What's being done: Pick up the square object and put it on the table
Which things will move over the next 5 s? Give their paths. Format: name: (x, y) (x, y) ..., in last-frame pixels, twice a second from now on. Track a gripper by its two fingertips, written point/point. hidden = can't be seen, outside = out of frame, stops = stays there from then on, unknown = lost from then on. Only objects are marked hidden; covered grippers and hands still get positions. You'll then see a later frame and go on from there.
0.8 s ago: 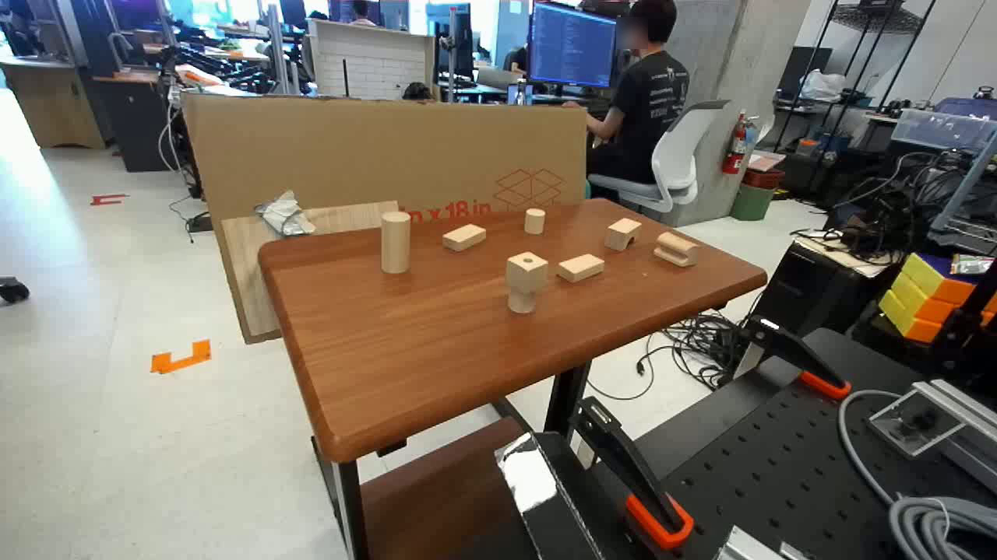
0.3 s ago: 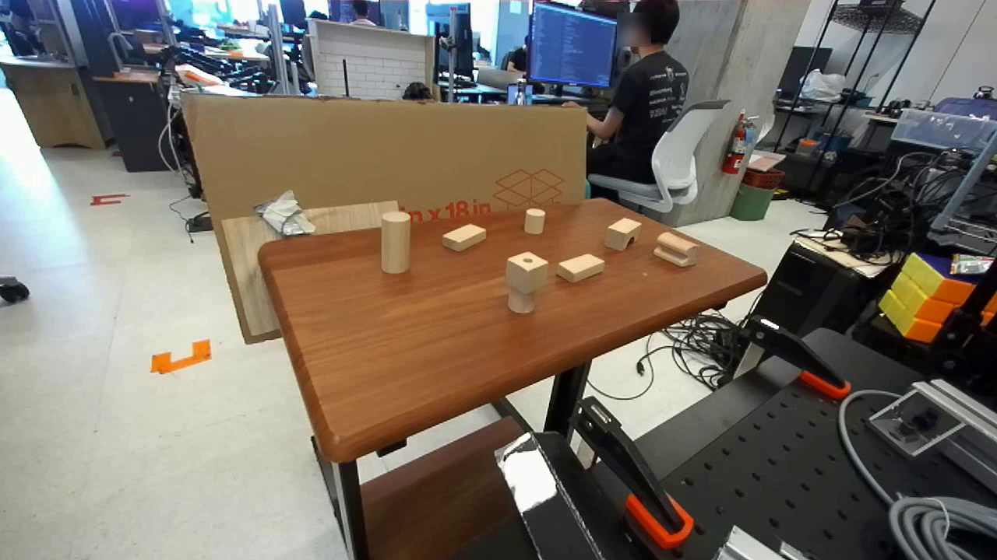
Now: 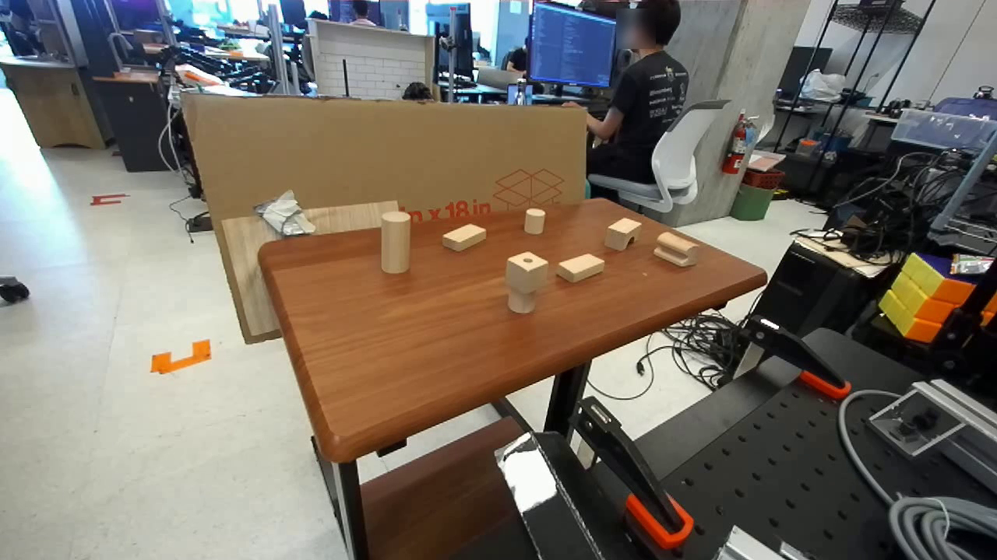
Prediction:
gripper: outside outside outside (609, 70)/(522, 71) (566, 136)/(487, 150) (575, 185)/(508, 209) (567, 214)/(504, 241) (555, 239)/(495, 269) (553, 255)/(495, 287) (551, 271)/(513, 294) (544, 277)/(523, 290)

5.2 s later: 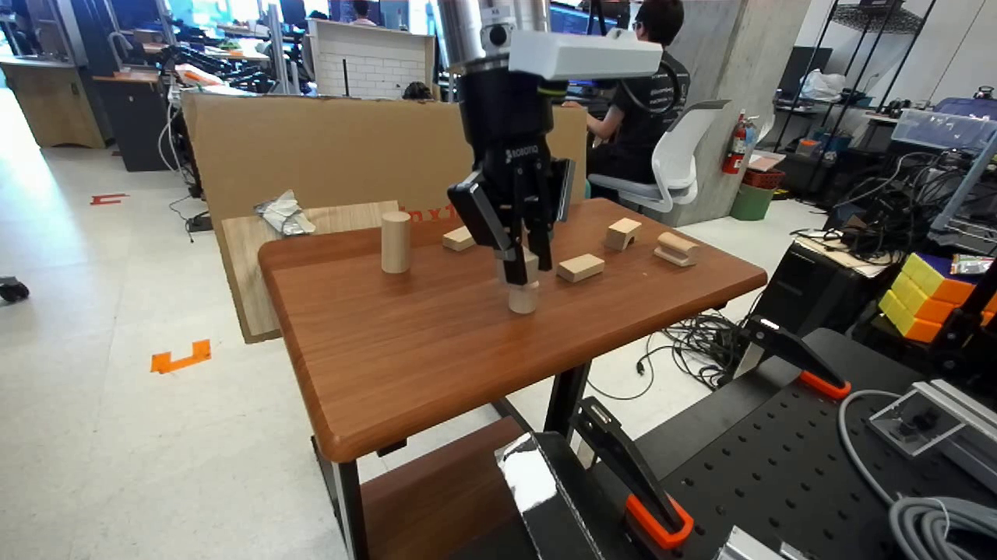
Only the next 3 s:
wooden cube with a hole: (517, 264) (496, 216) (490, 213) (496, 237) (492, 254) stops
gripper: (542, 271)/(520, 283) (522, 219)/(500, 226) (515, 217)/(496, 222) (518, 240)/(502, 247) (514, 260)/(496, 270) (516, 218)/(470, 236) (523, 165)/(469, 174)

